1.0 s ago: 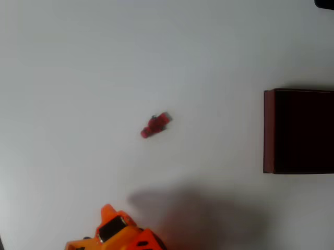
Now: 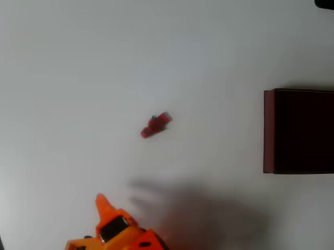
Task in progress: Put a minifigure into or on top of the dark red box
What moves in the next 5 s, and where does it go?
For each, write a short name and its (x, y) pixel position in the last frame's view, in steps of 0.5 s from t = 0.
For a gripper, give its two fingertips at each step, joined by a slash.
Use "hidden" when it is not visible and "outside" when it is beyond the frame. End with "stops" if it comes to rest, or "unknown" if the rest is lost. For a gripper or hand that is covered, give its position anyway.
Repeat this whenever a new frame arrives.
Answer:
red minifigure: (156, 125) (156, 125) (156, 125) hidden hidden hidden hidden hidden hidden hidden (231, 120)
gripper: (110, 206)/(102, 198) (107, 189)/(91, 175) (131, 157)/(117, 144) (152, 134)/(141, 123) (166, 124)/(156, 112) (170, 125)/(161, 113) (170, 132)/(161, 120) (168, 131)/(159, 120) (167, 135)/(162, 129) (167, 135)/(163, 130) (224, 124)/(225, 118)

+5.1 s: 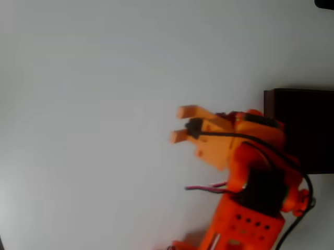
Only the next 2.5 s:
red minifigure: (231, 120) hidden hidden (311, 125) stops
gripper: (247, 129)/(249, 122) (321, 136)/(326, 131) (292, 123)/(298, 112) (102, 150)/(99, 147) (74, 211)/(74, 211) (100, 215)/(100, 215)

